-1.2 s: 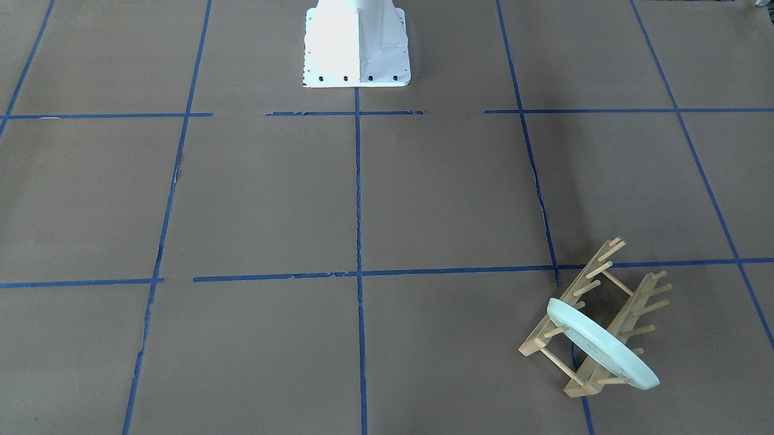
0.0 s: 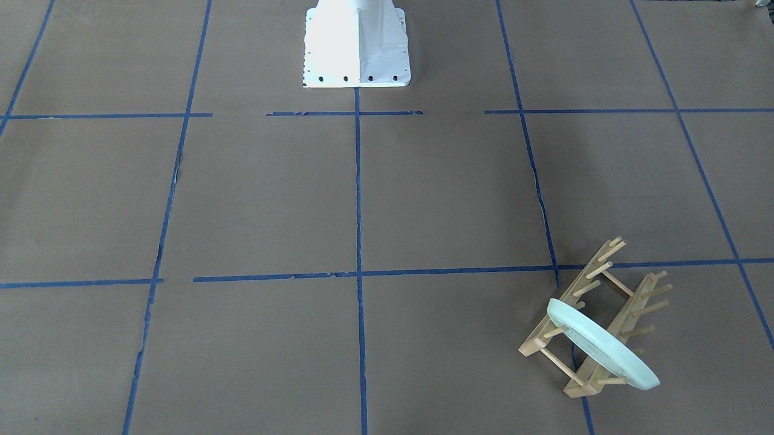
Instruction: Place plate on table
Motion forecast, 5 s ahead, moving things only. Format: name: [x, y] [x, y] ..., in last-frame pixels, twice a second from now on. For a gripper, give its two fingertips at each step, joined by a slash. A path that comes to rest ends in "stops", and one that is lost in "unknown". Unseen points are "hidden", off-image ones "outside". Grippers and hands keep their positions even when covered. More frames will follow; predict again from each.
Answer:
light blue plate: [602, 343] [602, 343] [602, 343] [602, 343] [602, 343] [605, 330] [609, 311] [593, 285] [509, 234] [454, 193] [457, 178]
robot's left gripper: outside outside [702, 248]/[688, 252] [646, 305]/[665, 328] [630, 339]/[653, 370] [633, 361]/[643, 375] [635, 357]/[636, 357] [640, 292]/[641, 293] [491, 243]/[491, 244] [427, 208]/[427, 209] [427, 199]/[426, 199]

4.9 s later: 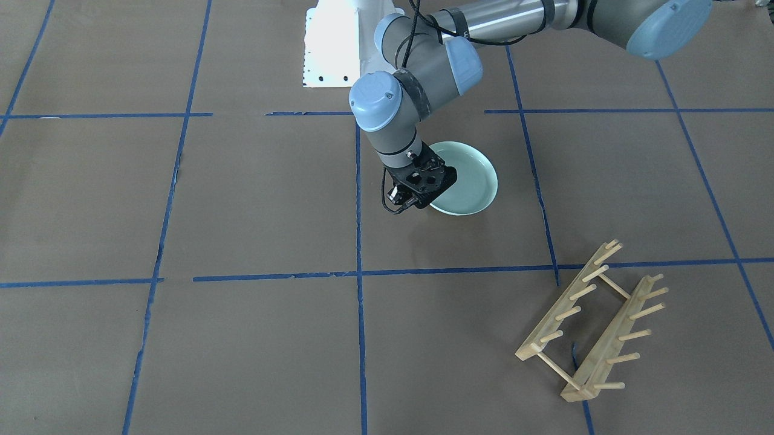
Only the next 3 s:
robot's left gripper: [426, 200]/[426, 201] [431, 197]/[427, 200] [457, 178]/[424, 194] [576, 204]/[524, 205] outside/[733, 198] outside outside

